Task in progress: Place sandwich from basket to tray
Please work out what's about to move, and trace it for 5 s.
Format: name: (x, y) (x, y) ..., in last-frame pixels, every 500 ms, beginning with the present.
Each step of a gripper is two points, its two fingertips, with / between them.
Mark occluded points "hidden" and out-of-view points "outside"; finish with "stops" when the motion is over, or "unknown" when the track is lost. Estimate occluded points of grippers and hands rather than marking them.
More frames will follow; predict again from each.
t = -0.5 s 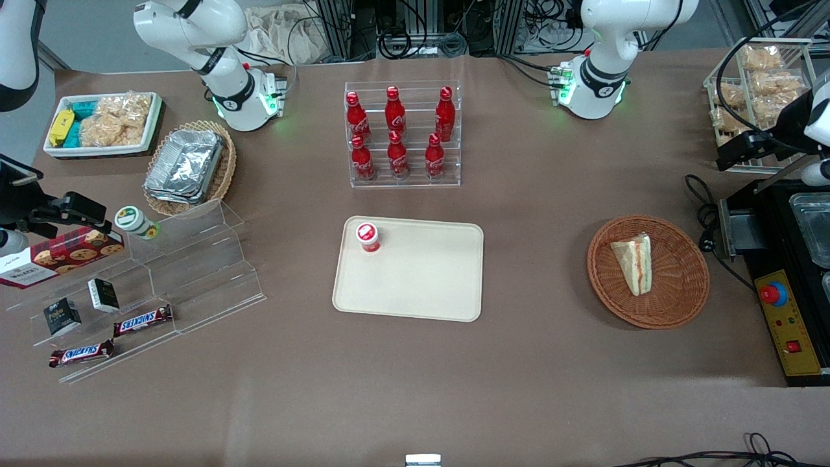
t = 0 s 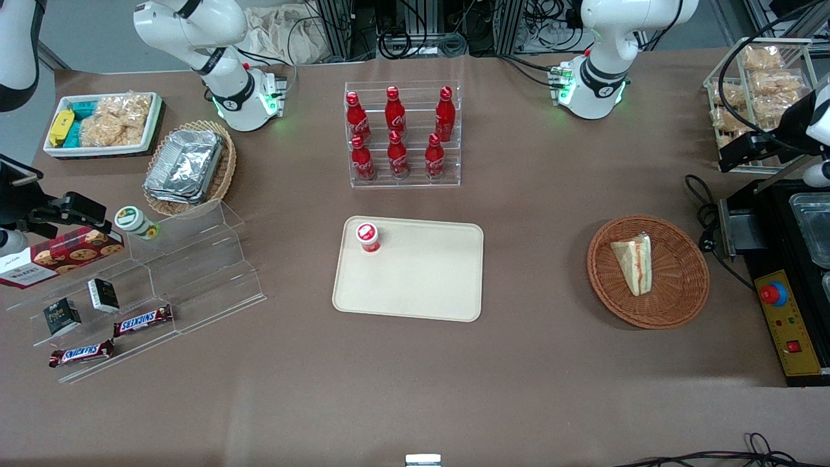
wrapped triangular sandwich: (633, 263) (633, 263) (633, 263) (634, 263) (641, 262) (648, 261) (647, 253) (611, 214) (584, 183) hidden hidden
right gripper: (720, 152)/(720, 167) (689, 188)/(696, 197) (658, 224)/(672, 227) (634, 254)/(653, 252) (639, 254)/(659, 251) (645, 254)/(665, 251) (642, 246)/(662, 243) (602, 201)/(625, 203) (557, 174)/(582, 181) (494, 213)/(516, 219) (446, 248)/(465, 253)

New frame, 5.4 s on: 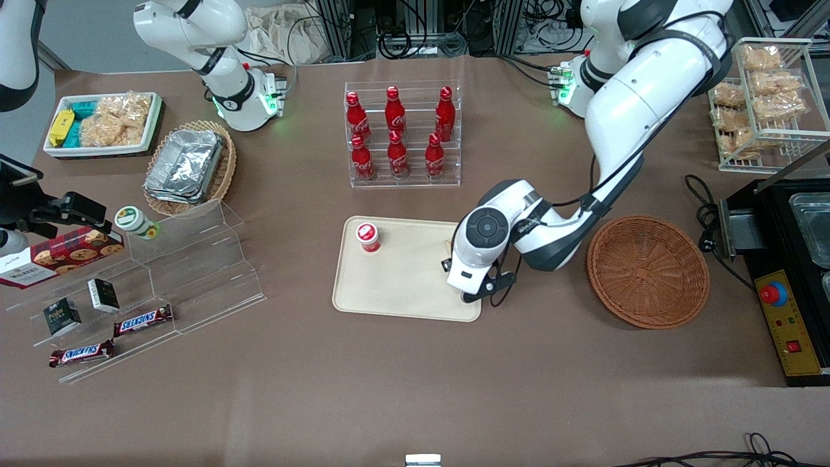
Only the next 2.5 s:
right gripper: (447, 266)/(469, 270) (461, 274)/(484, 275) (485, 276)/(507, 277) (568, 249)/(580, 256) (645, 217)/(649, 230) (690, 188)/(693, 204)

